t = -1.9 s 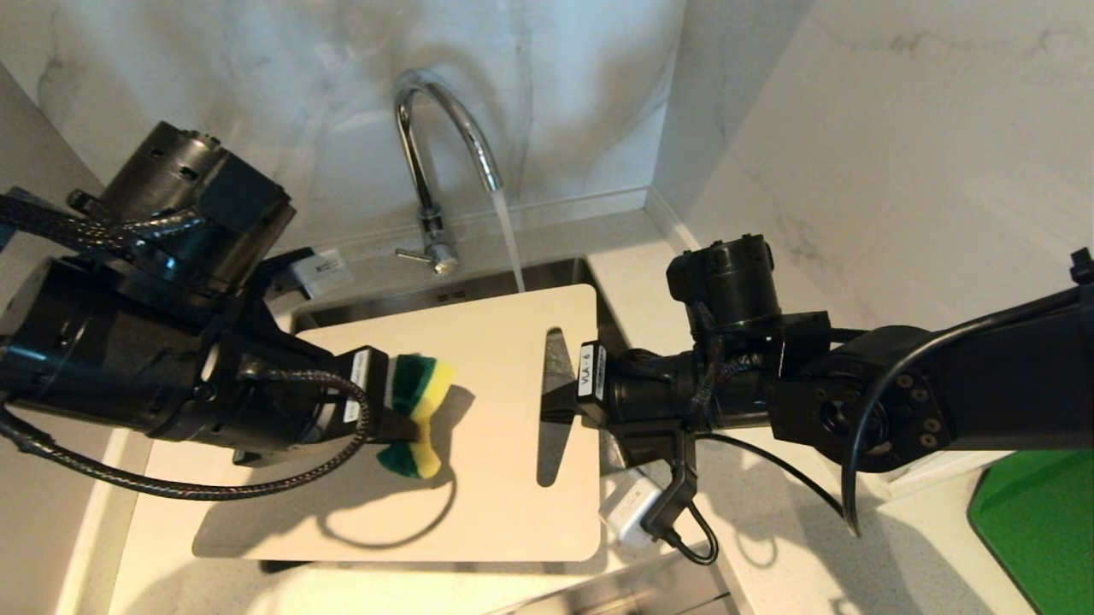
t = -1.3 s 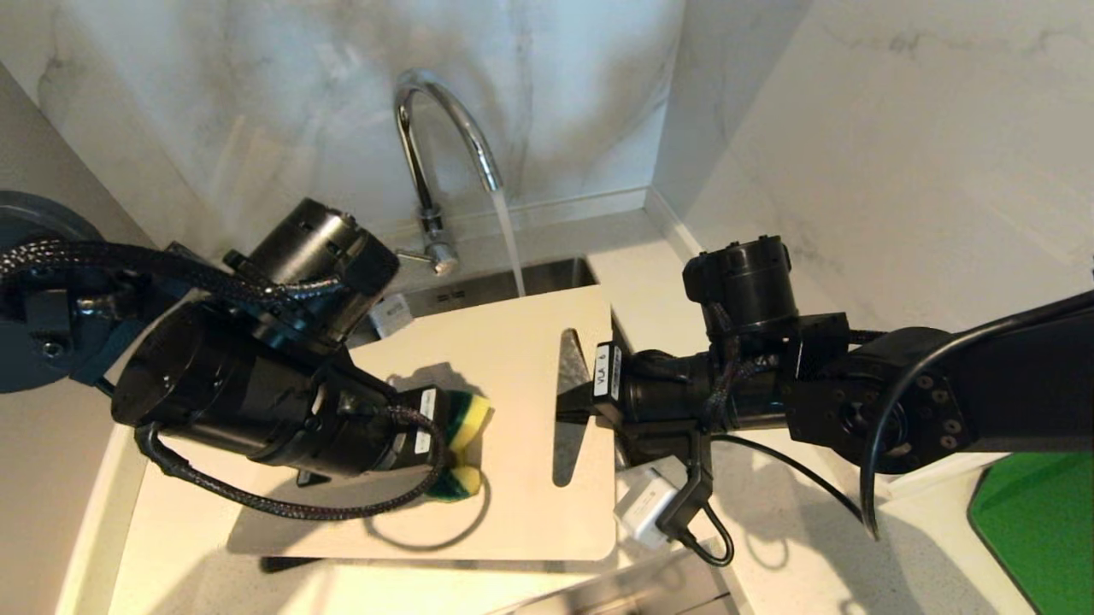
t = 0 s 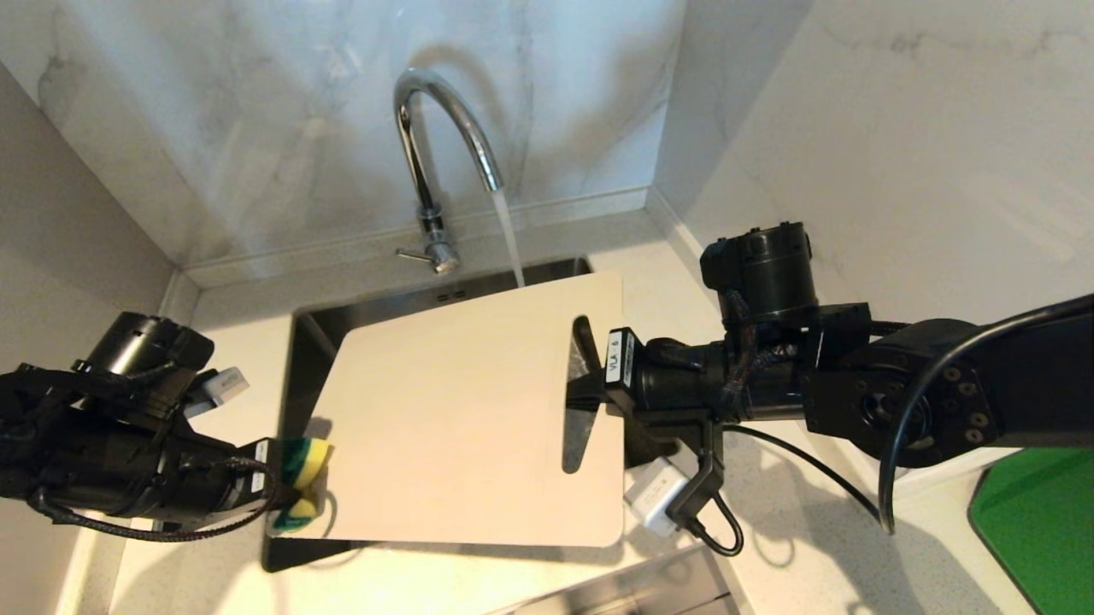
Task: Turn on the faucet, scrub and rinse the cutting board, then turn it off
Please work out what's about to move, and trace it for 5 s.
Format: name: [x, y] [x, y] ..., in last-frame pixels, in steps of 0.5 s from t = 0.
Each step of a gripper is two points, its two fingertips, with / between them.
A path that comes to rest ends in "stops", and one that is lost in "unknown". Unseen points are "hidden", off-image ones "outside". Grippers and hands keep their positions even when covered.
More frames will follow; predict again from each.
cream cutting board: [467, 417] [464, 417] [448, 422] [452, 435] [461, 448] [488, 461] [486, 455] [475, 446] [461, 437] stops
yellow and green sponge: [301, 483] [253, 508] [234, 432] [335, 371] [448, 363] [457, 403] [387, 447] [301, 471] [207, 494] [165, 537] [161, 580]
robot's left gripper: [290, 505]/[292, 505] [240, 533]/[242, 533] [228, 454]/[230, 454] [298, 380]/[299, 379] [453, 380]/[455, 379] [459, 435]/[461, 434] [373, 480]/[374, 480] [284, 506]/[285, 505] [193, 500]/[195, 499] [144, 577]/[146, 576] outside
robot's right gripper: [560, 398]/[555, 394] [561, 398]/[556, 394] [564, 406]/[559, 402] [566, 418]/[561, 414] [567, 425]/[562, 421] [568, 427]/[563, 423] [566, 420]/[562, 417] [567, 416]/[563, 412] [572, 410]/[567, 405] stops

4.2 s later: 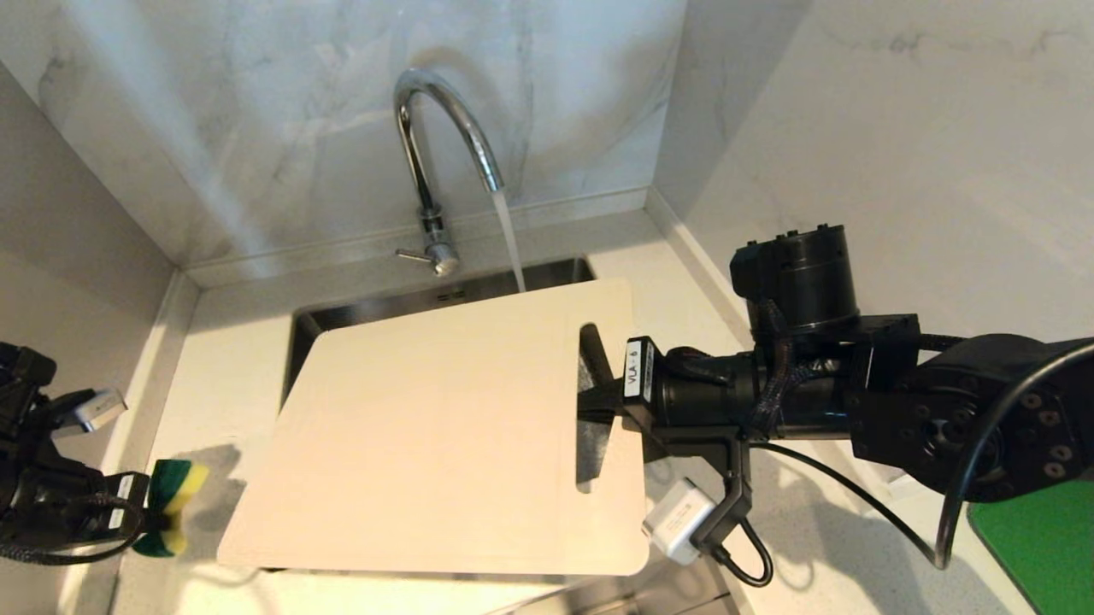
cream cutting board: [455, 434] [457, 434] [459, 439] [518, 439] [601, 422] [671, 395] [728, 372] [700, 365] [671, 359] [617, 386] [532, 451]
yellow and green sponge: [167, 507] [163, 556] [162, 581] [165, 583] [170, 581] [175, 578] [180, 573] [187, 555] [193, 536] [227, 481] [293, 383]
robot's left gripper: [160, 529]/[162, 528] [138, 609]/[140, 608] [138, 613]/[140, 613] outside [155, 603]/[157, 602] [158, 605]/[160, 605] [162, 601]/[164, 601] [164, 600]/[165, 600] [176, 575]/[177, 575] [204, 517]/[205, 516] [278, 399]/[279, 398]
robot's right gripper: [572, 409]/[568, 404] [574, 408]/[569, 403] [579, 415]/[574, 411] [609, 413]/[604, 408] [696, 428]/[692, 422] [747, 382]/[743, 375] [799, 394]/[795, 387] [825, 412]/[821, 404] [782, 398]/[779, 390] [699, 398]/[694, 392] [625, 452]/[620, 446]

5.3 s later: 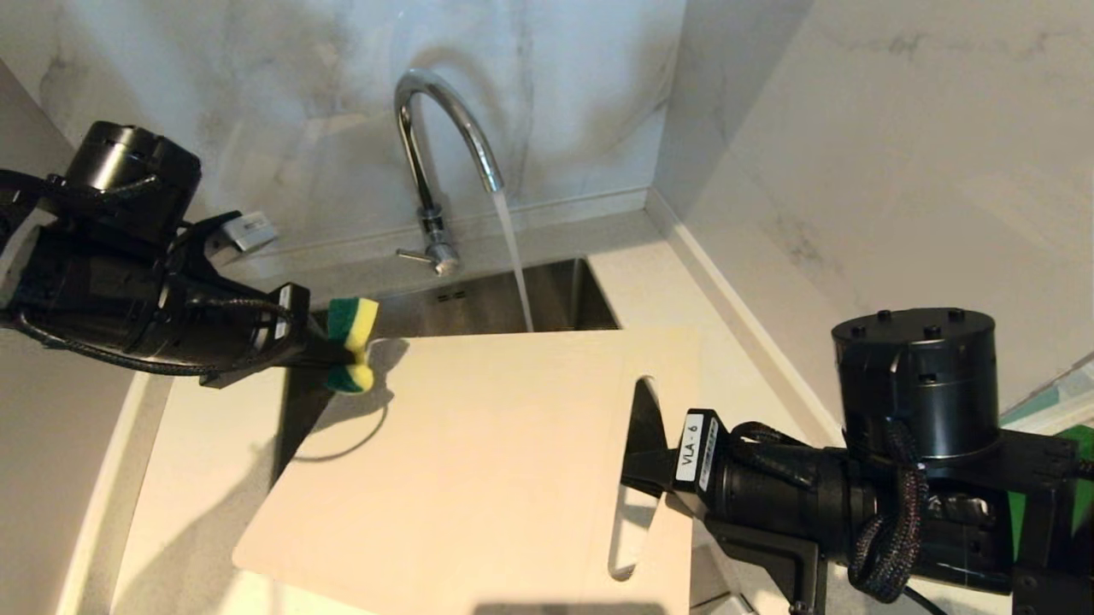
yellow and green sponge: [350, 345] [411, 350] [426, 376] [340, 415] [263, 436] [329, 404] [396, 372] [387, 375] [327, 401] [278, 352] [327, 350]
robot's left gripper: [343, 366]/[344, 366] [427, 367]/[429, 367] [416, 399]/[417, 398] [330, 437]/[331, 437] [258, 454]/[259, 453] [264, 350]/[265, 349] [381, 351]/[382, 351] [413, 394]/[414, 394] [325, 420]/[326, 419] [262, 386]/[264, 385] [307, 344]/[308, 343]

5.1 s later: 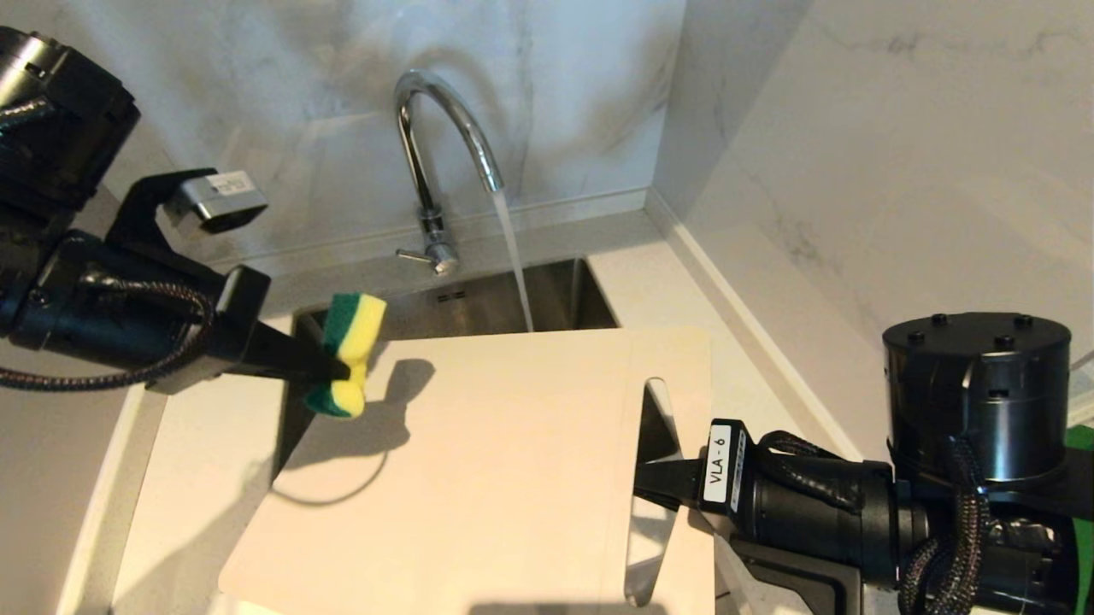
cream cutting board: [489, 473] [496, 477] [513, 480] [512, 469] [538, 481] [599, 491] [679, 496] [760, 500] [831, 505] [829, 514] [817, 522]
yellow and green sponge: [347, 354] [387, 489] [328, 511] [233, 495] [206, 494] [213, 497] [215, 499] stops
robot's left gripper: [334, 382]/[336, 382] [378, 523]/[380, 523] [316, 540]/[317, 540] [220, 521]/[221, 521] [197, 516]/[198, 516] [204, 518]/[205, 518] [205, 520]/[207, 519] [207, 520]/[208, 520] stops
robot's right gripper: [625, 479]/[620, 474] [627, 476]/[622, 471] [627, 475]/[623, 470] [636, 469]/[631, 464] [664, 487]/[660, 481] [725, 516]/[721, 510] [818, 526]/[815, 519] [896, 545]/[893, 537] [920, 571]/[918, 562] [926, 607]/[924, 597] outside

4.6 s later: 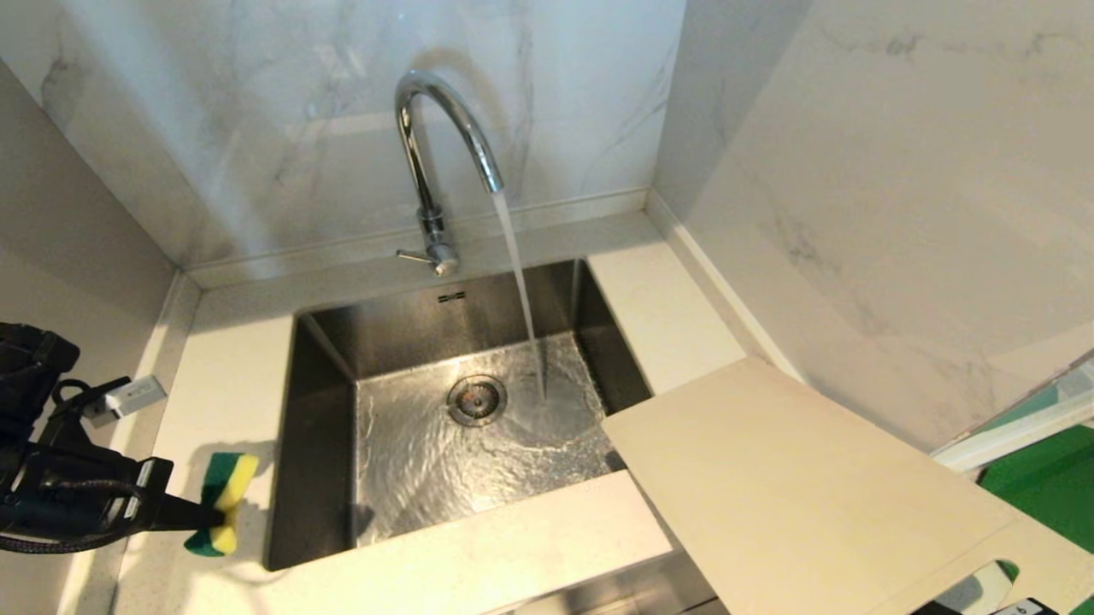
cream cutting board: [829, 516] [814, 523] [800, 529] [787, 530] [777, 532] [773, 533] [764, 517] [751, 509] [742, 504] stops
yellow and green sponge: [221, 504] [222, 504] [223, 504] [226, 504] [228, 504] [229, 504] [232, 507] [233, 507] [234, 507] [225, 504] [195, 513]
robot's left gripper: [212, 525]/[213, 524] [213, 525]/[214, 525] [213, 525]/[214, 525] [214, 524]/[216, 524] [219, 522]/[220, 522] [219, 524]/[220, 523] [222, 526]/[223, 526] [224, 526]/[226, 526] [224, 526]/[226, 526] [220, 523]/[222, 522] [185, 528]/[187, 527]
robot's right gripper: outside/[923, 607] outside outside outside outside outside outside outside outside outside outside

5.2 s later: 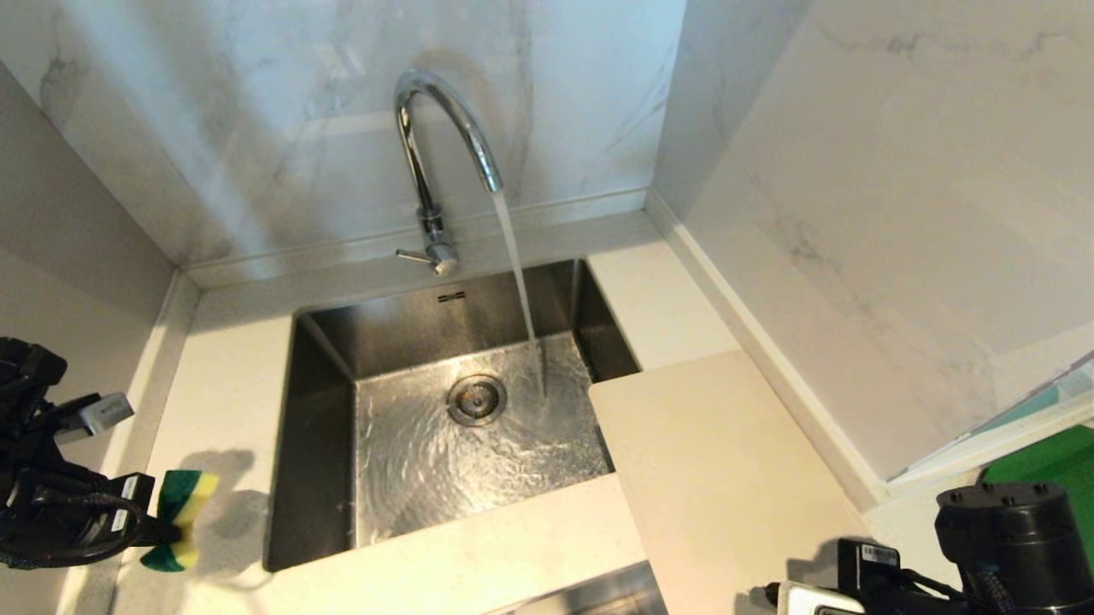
yellow and green sponge: [178, 521] [176, 527] [184, 544] [190, 544] [196, 541] [202, 538] [209, 540] [209, 543] stops
robot's left gripper: [169, 541]/[171, 540] [163, 547]/[165, 546] [173, 566]/[175, 566] [174, 566]/[176, 565] [179, 563]/[181, 563] [192, 556]/[194, 555] [200, 559]/[202, 558] [198, 563]/[199, 563] stops
robot's right gripper: [778, 603]/[778, 601] [784, 596]/[784, 594] [802, 534]/[803, 532] [858, 382]/[860, 381] [1012, 376]/[1014, 376] outside outside outside outside outside outside

